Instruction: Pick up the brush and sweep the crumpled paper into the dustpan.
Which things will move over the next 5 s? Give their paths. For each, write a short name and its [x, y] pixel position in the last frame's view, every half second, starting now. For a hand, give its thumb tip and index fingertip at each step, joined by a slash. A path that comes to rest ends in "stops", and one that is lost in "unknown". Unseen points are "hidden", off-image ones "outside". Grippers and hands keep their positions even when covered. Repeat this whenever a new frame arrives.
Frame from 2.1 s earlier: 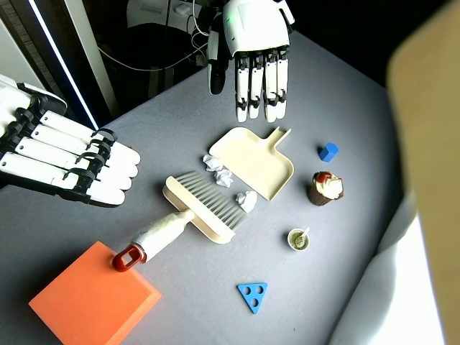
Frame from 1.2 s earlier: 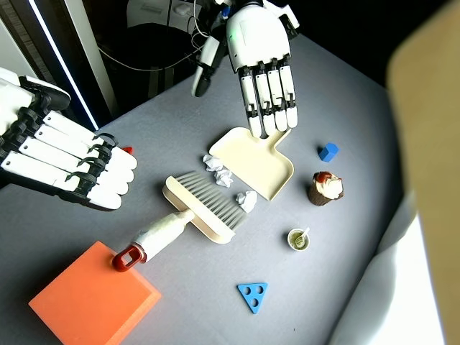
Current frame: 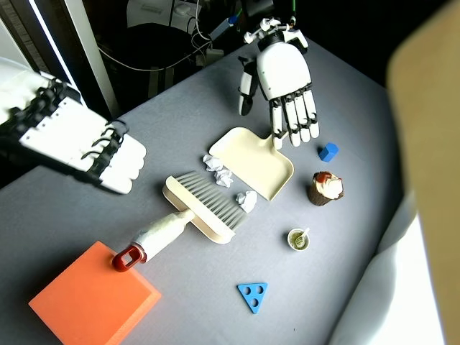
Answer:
cream dustpan: [253, 162] [253, 162] [253, 162] [248, 155] [247, 149] [250, 153] [251, 158] [256, 160] [252, 164] stops
left robot hand: [76, 101]/[142, 151] [78, 107]/[142, 162] [78, 107]/[142, 162] [78, 107]/[143, 161] [78, 107]/[143, 159] [80, 130]/[157, 150] [85, 169]/[181, 140] [92, 177]/[187, 151] [104, 176]/[195, 144] [111, 190]/[199, 151] [115, 191]/[199, 151]
right robot hand: [244, 111]/[277, 146] [252, 119]/[281, 148] [252, 122]/[281, 150] [259, 125]/[279, 146] [268, 126]/[282, 141] [272, 128]/[286, 144] [273, 131]/[287, 146] [278, 131]/[293, 146] [274, 134]/[289, 149] stops

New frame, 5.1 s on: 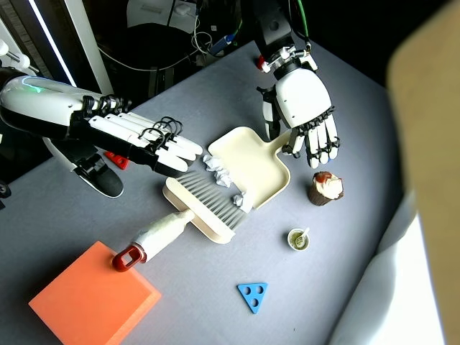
hand brush with red-tipped handle: [185, 218] [185, 218] [185, 218] [185, 218] [185, 218] [185, 218] [185, 218] [185, 218] [184, 217] [174, 216] [162, 222]
crumpled white paper ball: [243, 201] [243, 201] [242, 201] [242, 201] [241, 200] [241, 200] [241, 200] [241, 200] [241, 198] [238, 190] [236, 193]
left robot hand: [116, 190]/[199, 150] [119, 213]/[198, 190] [132, 220]/[208, 206] [137, 230]/[207, 219] [141, 241]/[207, 232] [144, 241]/[216, 239] [146, 240]/[225, 242] [145, 241]/[220, 247] [140, 246]/[202, 251] [126, 262]/[179, 247] [119, 267]/[173, 246]

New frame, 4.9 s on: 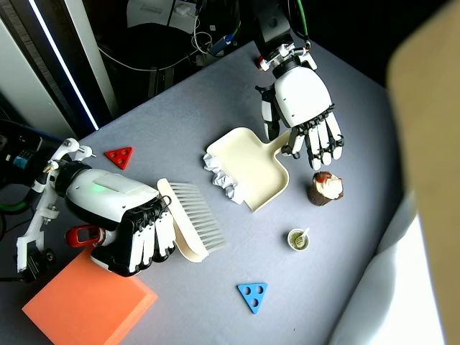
hand brush with red-tipped handle: [162, 224] [163, 214] [164, 212] [180, 198] [202, 171] [207, 166] [209, 162] [209, 165] [209, 182] [229, 162] [238, 156]
crumpled white paper ball: [212, 163] [212, 163] [212, 163] hidden hidden hidden hidden hidden [223, 150] hidden hidden
crumpled white paper ball: [222, 180] [222, 180] [222, 180] hidden hidden hidden hidden hidden [233, 166] hidden hidden
crumpled white paper ball: [236, 193] [235, 193] [235, 193] hidden hidden [241, 177] [248, 178] [252, 203] [247, 204] hidden hidden
left robot hand: [114, 269]/[169, 249] [142, 258]/[187, 235] [158, 256]/[200, 232] [175, 240]/[214, 218] [200, 211]/[231, 190] [207, 209]/[238, 188] [210, 206]/[243, 184] [208, 207]/[237, 183] [207, 226]/[238, 203] [230, 204]/[256, 182] [239, 197]/[268, 175]

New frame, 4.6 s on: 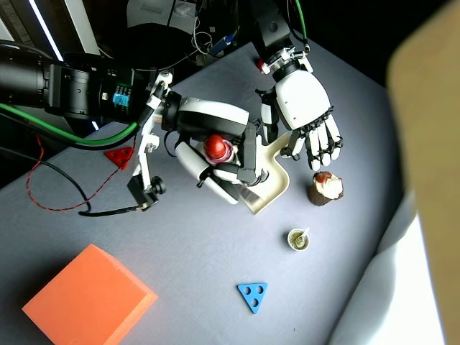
hand brush with red-tipped handle: [234, 158] [239, 155] [242, 153] [234, 159] [230, 166] [230, 165] [236, 159] [242, 144] [236, 165] [234, 170] [233, 168]
crumpled white paper ball: hidden hidden hidden [263, 195] [264, 196] [266, 196] [268, 194] [267, 195] hidden hidden [272, 192]
left robot hand: [234, 200]/[260, 178] [240, 196]/[269, 174] [243, 194]/[275, 171] [236, 201]/[268, 177] [232, 210]/[260, 186] [232, 206]/[262, 184] [237, 202]/[270, 178] [246, 184]/[277, 158] [239, 207]/[270, 181] [235, 212]/[266, 187] [233, 211]/[264, 186]

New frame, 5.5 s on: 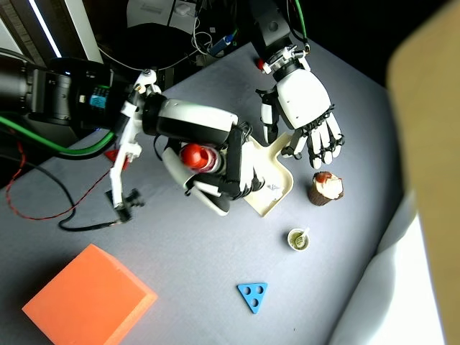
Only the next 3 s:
cream dustpan: [254, 172] [254, 172] [251, 176] stops
hand brush with red-tipped handle: [225, 165] [203, 170] [183, 171] [164, 180] [158, 198] [166, 206] [165, 206]
crumpled white paper ball: hidden [232, 149] [230, 155] [229, 158] stops
crumpled white paper ball: hidden [249, 157] [246, 162] stops
crumpled white paper ball: [272, 192] [271, 191] [265, 194] [261, 196] stops
left robot hand: [224, 211]/[258, 185] [199, 215]/[236, 189] [179, 212]/[215, 189] [154, 197]/[201, 192] [137, 179]/[216, 185] [140, 183]/[230, 173] [133, 191]/[204, 188]
right robot hand: [270, 139]/[287, 152] [271, 139]/[287, 152] [267, 142]/[291, 161] [264, 143]/[293, 165] [271, 139]/[300, 158] [280, 132]/[312, 152] [275, 129]/[310, 150]

